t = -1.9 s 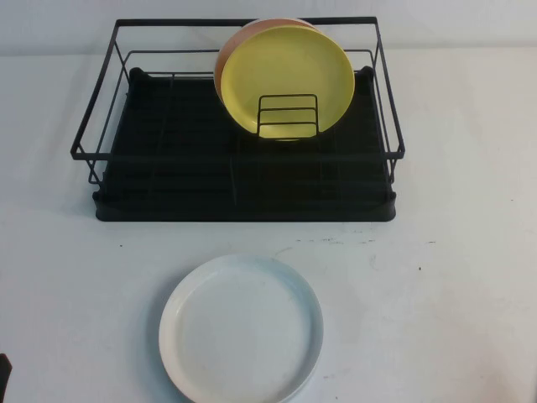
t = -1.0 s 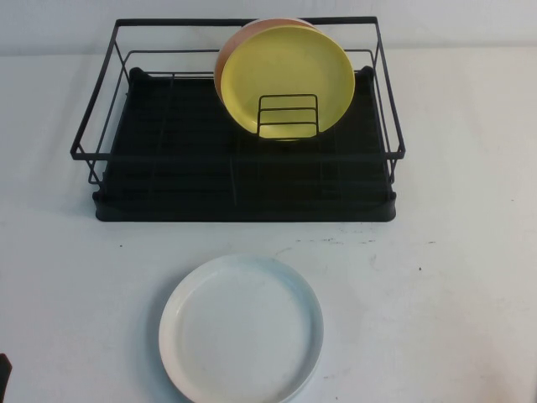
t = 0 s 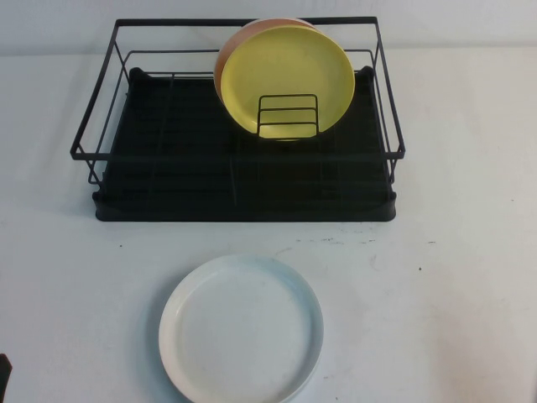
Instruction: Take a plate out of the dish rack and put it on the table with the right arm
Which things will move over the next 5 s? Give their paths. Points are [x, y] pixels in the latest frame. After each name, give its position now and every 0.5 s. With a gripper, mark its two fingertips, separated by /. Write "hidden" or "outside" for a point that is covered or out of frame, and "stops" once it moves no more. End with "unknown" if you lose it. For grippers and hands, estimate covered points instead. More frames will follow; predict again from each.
yellow plate: [288, 82] [288, 82] [288, 82] [288, 82] [288, 82] [288, 85] [290, 92] [289, 91] [279, 70] [294, 35] [320, 42]
robot's right gripper: outside outside [412, 58]/[413, 57] [325, 52]/[340, 32] [314, 62]/[328, 43] [324, 57]/[339, 39] [319, 58]/[334, 41] [323, 54]/[332, 44] [330, 42]/[332, 40] outside outside

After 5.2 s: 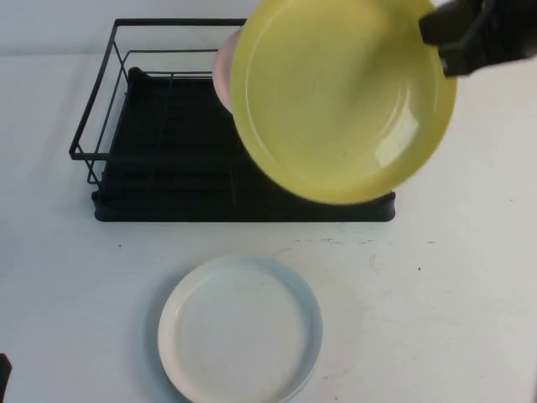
yellow plate: [343, 89] [302, 179] [261, 270] [238, 323] [242, 320] [248, 327] stops
robot's right gripper: [428, 37]/[429, 37] [333, 251]/[333, 251] [301, 270]/[302, 270] [303, 288]/[304, 288] [280, 285]/[306, 275] [308, 284]/[334, 271] [353, 242]/[354, 241] [457, 323]/[457, 323] outside outside outside

